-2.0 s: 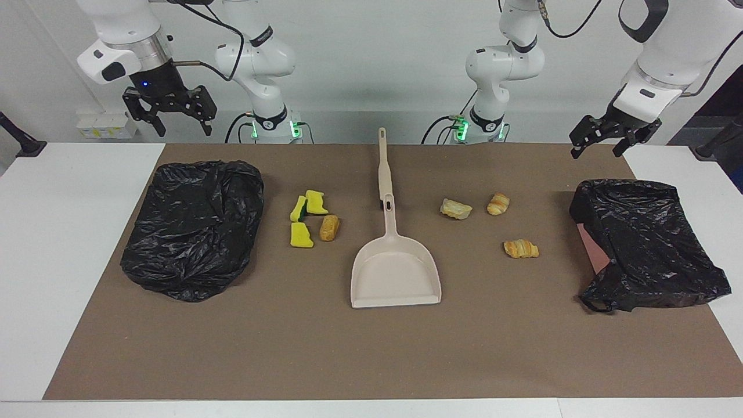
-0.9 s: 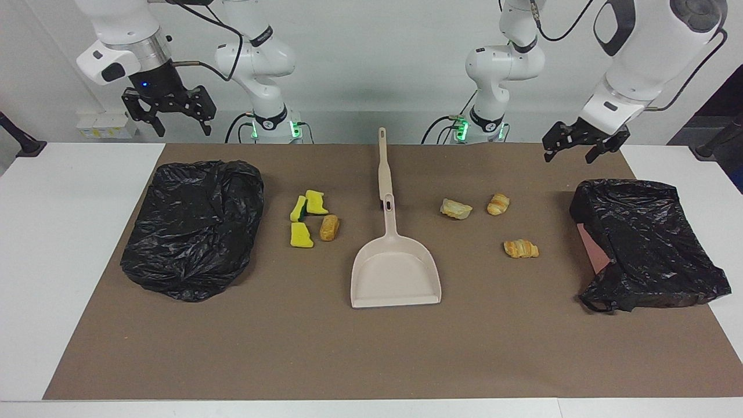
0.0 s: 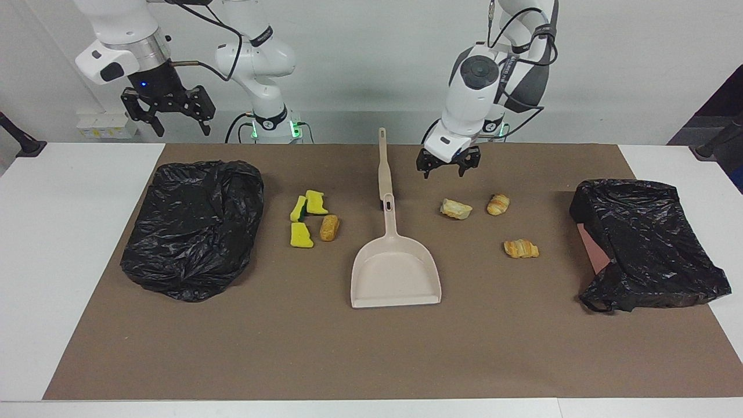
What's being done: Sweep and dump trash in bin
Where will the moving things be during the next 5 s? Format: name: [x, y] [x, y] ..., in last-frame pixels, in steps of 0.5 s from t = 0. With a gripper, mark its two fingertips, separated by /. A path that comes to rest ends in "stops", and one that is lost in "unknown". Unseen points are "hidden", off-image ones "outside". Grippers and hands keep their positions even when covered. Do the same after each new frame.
beige hand brush: [384, 172] [384, 172] [384, 172] [391, 173] [424, 183] [459, 187] [487, 183] [501, 187] [498, 199] [525, 208] [557, 225]
small croissant piece: [498, 204] [498, 204] [498, 204] [498, 204] [498, 204] [498, 204] [498, 204] [492, 208] [476, 219] stops
robot's left gripper: [428, 177]/[460, 175] [386, 170]/[414, 169] [374, 159]/[400, 157] [383, 160]/[390, 160] [410, 163]/[417, 161] [453, 177]/[459, 172] [487, 171]/[492, 165] [477, 178]/[483, 174] [474, 184]/[481, 182] [510, 188]/[517, 187] [544, 207]/[552, 207]
robot's right gripper: [163, 134]/[206, 133] [163, 134]/[206, 133] [162, 134]/[205, 133] [160, 133]/[202, 133] [161, 133]/[203, 132] [219, 152]/[260, 150] [331, 205]/[367, 204] [378, 225]/[410, 223] [376, 224]/[405, 222] [382, 221]/[395, 220] [369, 224]/[378, 219]

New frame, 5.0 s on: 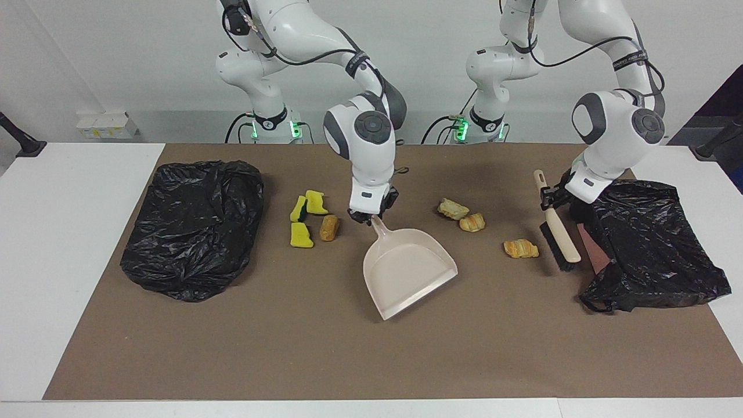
beige dustpan: [406, 266] [382, 227] [386, 213] [391, 209] [395, 210] [395, 210] [395, 210] [395, 210] [394, 211] [368, 207] [301, 195]
beige hand brush: [558, 226] [531, 225] [503, 209] [482, 203] [451, 197] [433, 192] [451, 200] [432, 207] [443, 213] [460, 207] [436, 191]
pale bread chunk: [453, 209] [453, 209] [453, 209] [448, 207] [426, 200] [400, 194] [401, 195] [401, 195] [397, 194] [373, 189] [312, 173]
small croissant piece: [471, 222] [471, 222] [471, 222] [462, 220] [430, 218] [396, 218] [396, 219] [395, 219] [388, 215] [358, 209] [288, 194]
striped croissant: [521, 248] [508, 247] [479, 241] [465, 237] [442, 236] [427, 237] [424, 235] [413, 230] [403, 226] [372, 221] [301, 209]
robot's left gripper: [544, 208]/[552, 207] [526, 207]/[534, 208] [502, 189]/[510, 191] [486, 184]/[494, 185] [445, 181]/[452, 182] [420, 168]/[427, 170] [458, 191]/[465, 192] [435, 196]/[443, 198] [430, 190]/[438, 192] [464, 191]/[472, 192] [418, 170]/[426, 169]
robot's right gripper: [367, 224]/[376, 219] [332, 210]/[336, 202] [340, 205]/[342, 196] [346, 203]/[348, 195] [350, 200]/[352, 192] [349, 199]/[352, 192] [349, 199]/[352, 192] [349, 199]/[352, 192] [349, 199]/[352, 191] [327, 192]/[332, 184] [233, 161]/[241, 154]

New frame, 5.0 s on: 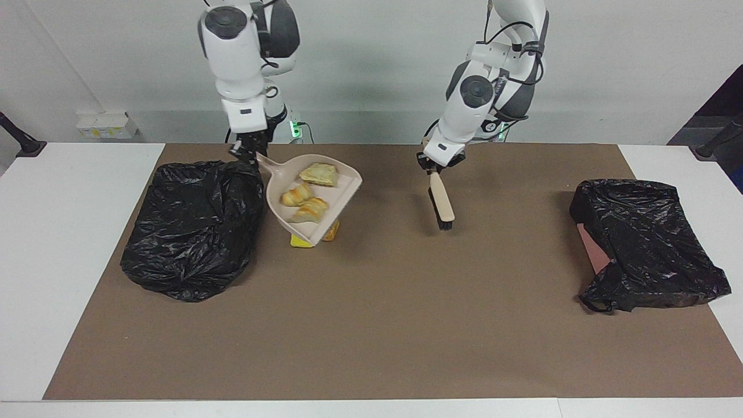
beige dustpan: [309, 196] [227, 184] [146, 171] [140, 175] [137, 172] [148, 168] [189, 181] [255, 210] [333, 240] [398, 268] [415, 281]
beige hand brush: [438, 192] [423, 184] [409, 176] stops
pale bread chunk: [319, 174] [242, 164] [164, 155] [178, 167] [198, 181] [206, 186] [206, 186] hidden [206, 186] stops
small croissant piece: [296, 195] [216, 185] [137, 175] [156, 187] [179, 196] [188, 197] [188, 197] hidden [188, 197] stops
striped croissant: [309, 210] [231, 200] [154, 190] [179, 201] [199, 208] [204, 209] [204, 209] hidden [204, 209] stops
robot's left gripper: [424, 172]/[432, 171] [397, 163]/[404, 161] [403, 172]/[421, 169] [453, 188]/[482, 186] [524, 181]/[558, 181] [550, 151]/[588, 152] stops
robot's right gripper: [246, 165]/[254, 157] [132, 149]/[142, 141] [76, 145]/[84, 136] [80, 158]/[84, 148] [73, 155]/[77, 144] [74, 119]/[82, 111] [135, 137]/[147, 132] [236, 155]/[248, 153] [330, 190]/[341, 189] [391, 223]/[402, 222] [402, 236]/[413, 235]

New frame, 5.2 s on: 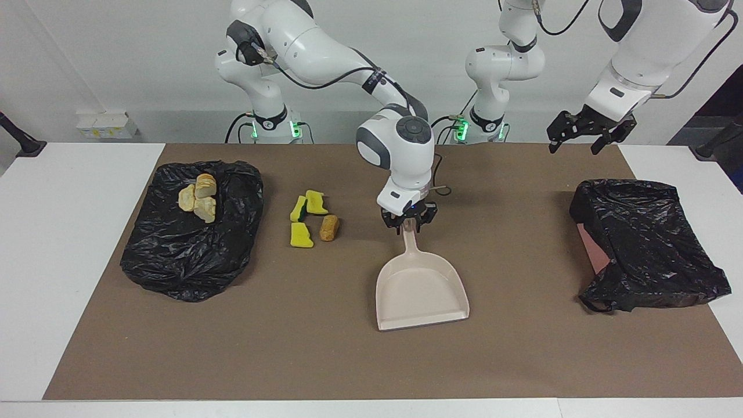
beige dustpan: [420, 286] [420, 286] [420, 286] [420, 286] [420, 286] [420, 286] [443, 291] [478, 277] [485, 249] [462, 224] [435, 199]
beige hand brush: [409, 175] [409, 175] [409, 175] [409, 175] [409, 175] [409, 175] [391, 173] [339, 182] [291, 195] [299, 197] [339, 195]
yellow sponge piece: [298, 208] [298, 208] [298, 208] [298, 208] [298, 208] [298, 208] [298, 208] [298, 208] [298, 208] [315, 206] [356, 203]
yellow sponge piece: [316, 202] [316, 202] [316, 202] [316, 202] [316, 202] [316, 202] [316, 202] [316, 202] [316, 202] [331, 200] [368, 196]
yellow sponge piece: [301, 236] [301, 236] [301, 236] [301, 236] [301, 236] [301, 236] [301, 236] [301, 236] [301, 236] [310, 238] [333, 244]
brown bread roll: [330, 228] [330, 228] [330, 228] [330, 228] [330, 228] [330, 228] [330, 228] [330, 228] [330, 228] [338, 228] [359, 228]
robot's left gripper: [554, 150]/[593, 150] [552, 151]/[591, 152] [507, 182]/[546, 184] [440, 220]/[474, 219] [398, 230]/[430, 229] [397, 235]/[414, 234] [420, 238]/[431, 238] [480, 216]/[492, 218] [508, 196]/[519, 201] [497, 176]/[506, 183] [474, 164]/[480, 171]
robot's right gripper: [398, 232]/[416, 230] [395, 184]/[426, 179] [390, 155]/[417, 149] [391, 153]/[416, 147] [390, 153]/[410, 148] [397, 153]/[404, 151] [383, 149]/[391, 148] [330, 151]/[339, 151] [283, 163]/[291, 164] [295, 172]/[303, 173] [338, 170]/[346, 170]

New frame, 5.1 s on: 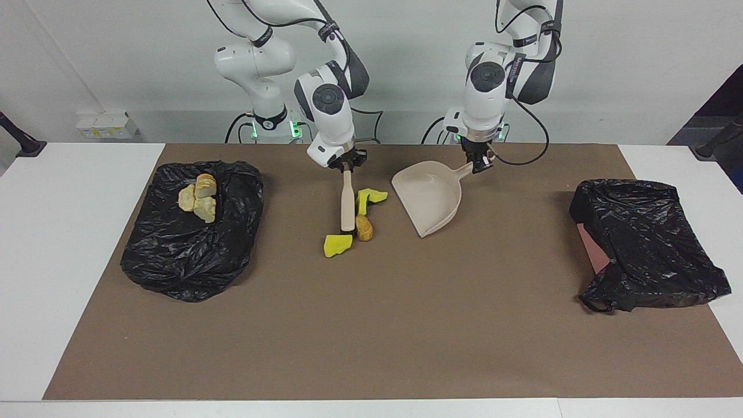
beige dustpan: [430, 194] [421, 199] [416, 205] [415, 209] [417, 210] [418, 210] [418, 210] [420, 211] [424, 213] [440, 216] [490, 216]
beige hand brush: [347, 195] [364, 192] [373, 180] [353, 197] [356, 213] [377, 203] [377, 186] [367, 174] [366, 166] [369, 166] [374, 170]
yellow sponge piece: [363, 202] [388, 204] [413, 207] [418, 209] [421, 210] [428, 209] [432, 209] [434, 210] [436, 212] [453, 214] [502, 215]
yellow sponge piece: [375, 195] [393, 192] [413, 190] [416, 194] [419, 195] [418, 194] [415, 193] [416, 195] [419, 196] [435, 197] [483, 195]
yellow sponge piece: [338, 245] [339, 245] [339, 245] [353, 239] [374, 230] [401, 215] [412, 208] [414, 209] [417, 211] [432, 213] [480, 213]
brown bread roll: [363, 228] [388, 228] [413, 230] [418, 232] [421, 233] [423, 234] [424, 235] [427, 236] [430, 237] [448, 242] [498, 246]
robot's left gripper: [470, 165]/[476, 172] [457, 174]/[462, 181] [455, 183]/[459, 190] [458, 185]/[463, 192] [460, 186]/[465, 193] [461, 187]/[466, 194] [461, 187]/[466, 194] [465, 188]/[470, 195] [465, 188]/[471, 195] [478, 190]/[483, 198] [533, 188]/[540, 198]
robot's right gripper: [343, 171]/[351, 171] [376, 169]/[384, 168] [366, 151]/[375, 149] [298, 184]/[307, 183] [313, 204]/[321, 202] [368, 172]/[375, 169] [371, 151]/[379, 149] [354, 143]/[362, 143] [363, 135]/[371, 134] [363, 137]/[371, 137] [371, 142]/[379, 141]

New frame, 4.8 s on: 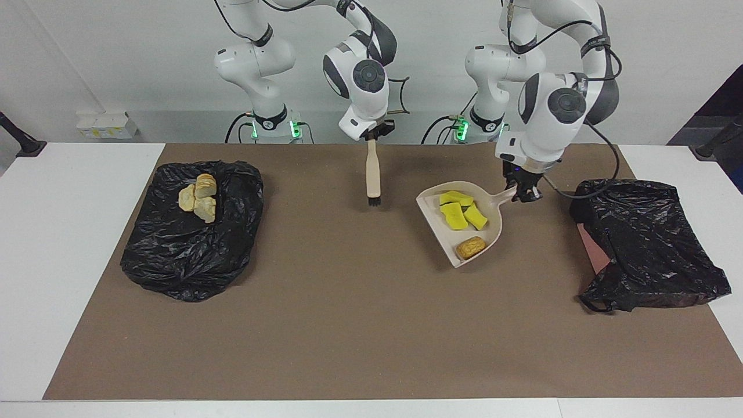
beige dustpan: [463, 218] [531, 212] [611, 203] [672, 207] [697, 213] [713, 199] [678, 200] [621, 208] [564, 224] [502, 236] [449, 255]
yellow sponge piece: [475, 217] [545, 212] [625, 208] [683, 211] [677, 226] [674, 237] stops
yellow sponge piece: [456, 199] [525, 191] [606, 185] [664, 190] [655, 208] [648, 219] hidden [648, 219] stops
yellow sponge piece: [454, 216] [522, 209] [600, 201] [657, 206] [652, 227] [650, 238] stops
brown bread roll: [471, 247] [540, 244] [613, 234] [666, 237] [666, 255] [670, 262] stops
robot's left gripper: [507, 191]/[513, 200] [585, 185]/[591, 195] [675, 183]/[681, 194] outside outside outside outside [662, 151]/[675, 158] [579, 165]/[593, 169] [503, 176]/[516, 179] [445, 203]/[457, 205]
robot's right gripper: [367, 139]/[375, 139] [372, 147]/[380, 147] [372, 152]/[379, 152] [367, 153]/[384, 153] [349, 171]/[379, 171] [294, 198]/[328, 198] [227, 209]/[265, 211] [185, 170]/[227, 171] [154, 127]/[198, 131] [160, 124]/[203, 126] [163, 127]/[206, 129]

